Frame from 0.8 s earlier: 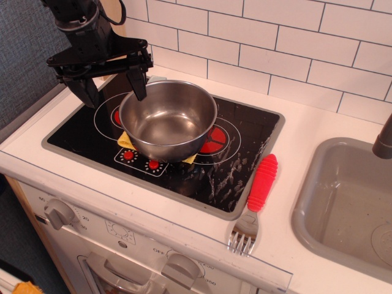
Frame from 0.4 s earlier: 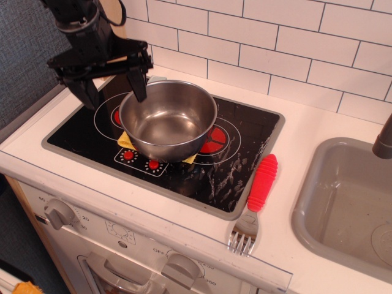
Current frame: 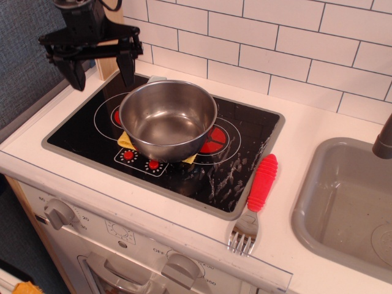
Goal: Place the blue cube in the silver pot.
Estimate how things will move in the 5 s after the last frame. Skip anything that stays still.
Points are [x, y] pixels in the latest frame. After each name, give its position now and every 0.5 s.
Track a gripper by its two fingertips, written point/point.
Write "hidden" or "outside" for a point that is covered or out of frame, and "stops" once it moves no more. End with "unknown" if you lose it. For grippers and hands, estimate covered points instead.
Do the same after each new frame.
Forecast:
pale blue cube: [156, 86] [156, 86] [156, 86] [156, 86] [156, 86] [156, 86] [149, 85] [141, 79] [139, 59] [148, 65] [157, 90]
black robot gripper: [81, 90]/[129, 85] [95, 81]/[140, 77] [108, 73]/[150, 68] [124, 70]/[163, 66] [136, 86]/[174, 83] [143, 92]/[171, 89] [137, 91]/[162, 88] [129, 86]/[154, 83] [127, 68]/[153, 65] [135, 74]/[164, 72] [142, 97]/[174, 95]

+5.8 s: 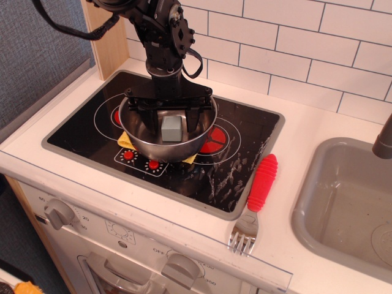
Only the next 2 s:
black robot gripper: [154, 135]/[190, 132] [149, 117]/[192, 116] [141, 84]/[188, 83] [138, 62]/[185, 59] [137, 62]/[185, 59]

